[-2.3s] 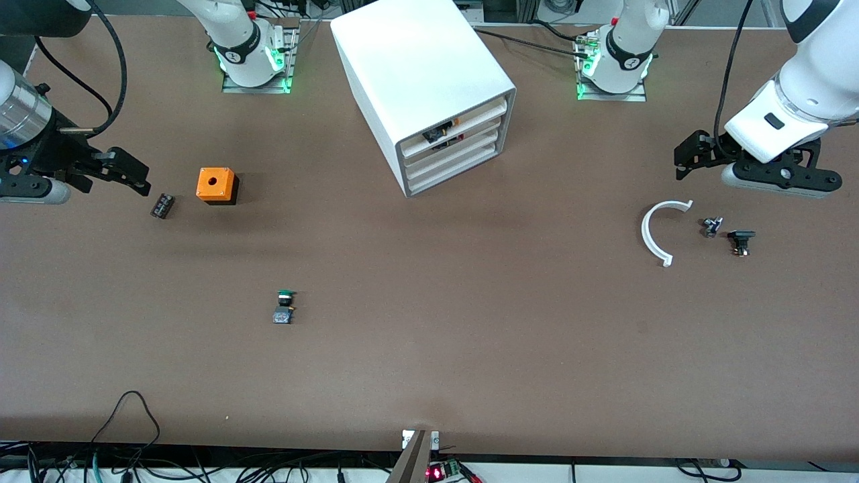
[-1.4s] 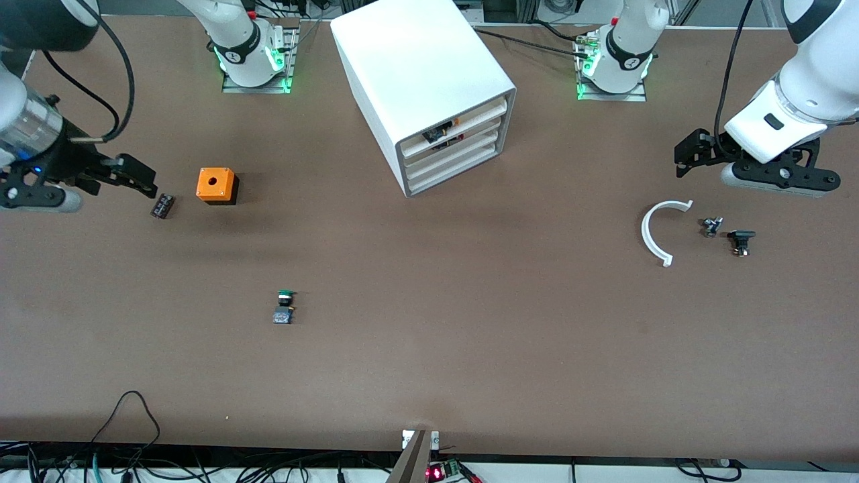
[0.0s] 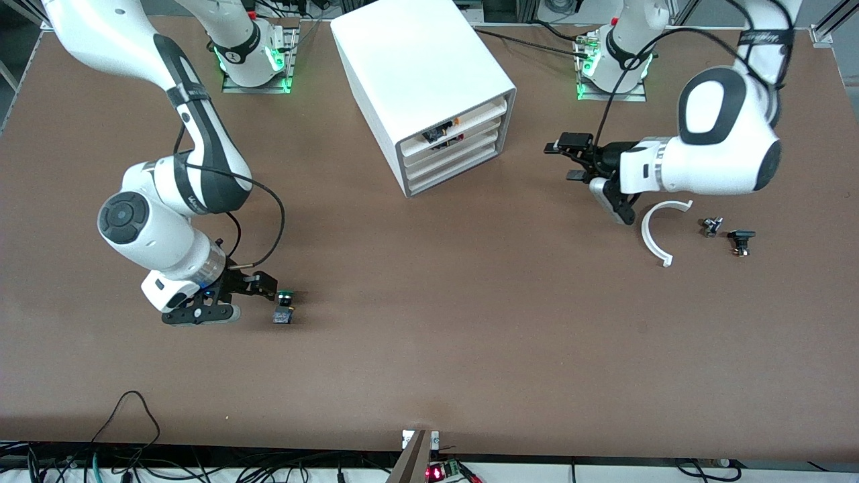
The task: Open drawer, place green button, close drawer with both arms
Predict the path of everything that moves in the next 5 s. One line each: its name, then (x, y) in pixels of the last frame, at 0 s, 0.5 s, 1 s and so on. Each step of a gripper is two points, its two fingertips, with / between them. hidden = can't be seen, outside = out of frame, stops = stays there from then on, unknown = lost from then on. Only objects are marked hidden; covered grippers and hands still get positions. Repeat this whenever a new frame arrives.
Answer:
green push button: (283, 307) (283, 307) (283, 307) (283, 307) (283, 307) (288, 301) (303, 292) (330, 279) (380, 255) (429, 231) (466, 221)
white drawer: (436, 122) (436, 122) (436, 122) (436, 122) (436, 122) (436, 122) (444, 136) (462, 166) (466, 175) (470, 183) (472, 188)
robot's left gripper: (545, 150)/(565, 175) (518, 164)/(525, 186) (498, 152)/(501, 167) (486, 144)/(486, 158) (477, 138)/(477, 148) (471, 140)/(471, 142) (479, 155)/(479, 157) (500, 186)/(500, 189) (509, 201)/(510, 203) (529, 206)/(533, 220) (574, 199)/(595, 216)
robot's right gripper: (230, 300)/(270, 297) (244, 315)/(281, 313) (258, 322)/(292, 321) (267, 322)/(294, 321) (273, 323)/(289, 323) (272, 320)/(287, 322) (286, 297)/(300, 306) (313, 281)/(326, 292) (361, 265)/(371, 279) (415, 231)/(425, 245) (454, 221)/(462, 235)

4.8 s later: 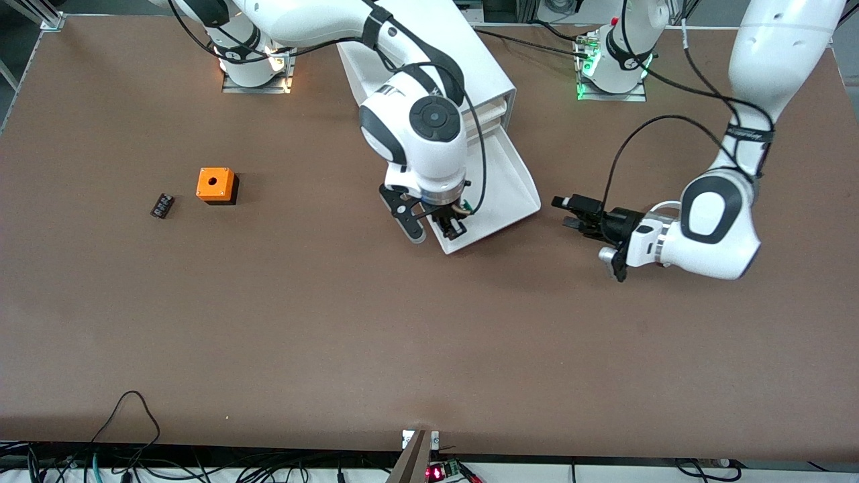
green push button: (455, 219) (476, 223) (483, 225) (483, 225) (483, 225) (483, 225) (483, 225) (481, 222) (477, 214) (460, 182) (455, 175)
white drawer: (472, 188) (472, 188) (472, 188) (472, 188) (472, 188) (472, 188) (472, 188) (471, 185) (466, 176) (451, 145) (446, 137)
robot's left gripper: (553, 202)/(563, 220) (589, 195)/(621, 208) (604, 201)/(649, 212) (605, 217)/(652, 227) (568, 240)/(611, 236) (533, 256)/(570, 246) (494, 248)/(527, 237) (483, 247)/(515, 235) (472, 234)/(503, 221) (458, 205)/(489, 193) (452, 196)/(482, 185)
robot's right gripper: (438, 221)/(447, 234) (461, 227)/(469, 240) (467, 226)/(473, 239) (469, 223)/(476, 237) (455, 227)/(473, 256) (398, 241)/(431, 265) (305, 261)/(346, 278) (218, 274)/(262, 286) (150, 256)/(198, 266) (108, 220)/(159, 226) (105, 179)/(155, 184)

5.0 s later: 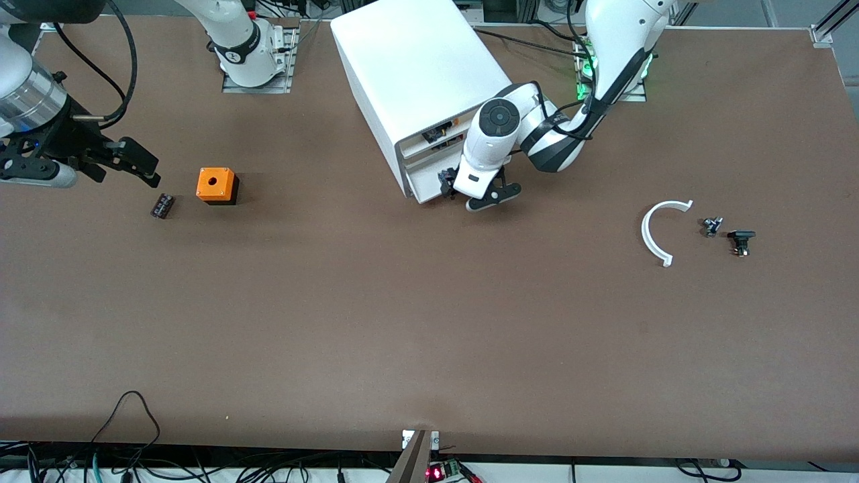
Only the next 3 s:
green push button: (455, 174) (447, 159) stops
white drawer: (446, 137) (438, 124) stops
robot's left gripper: (451, 195)/(482, 184) (440, 177)/(471, 167) (439, 175)/(470, 165) (441, 178)/(472, 168) (486, 192)/(524, 185) (550, 196)/(598, 199) (662, 192)/(715, 200)
robot's right gripper: (105, 178)/(154, 184) (102, 176)/(153, 181) (93, 176)/(145, 181) (91, 183)/(142, 189) (83, 180)/(135, 186) (94, 179)/(147, 183) (91, 178)/(144, 182)

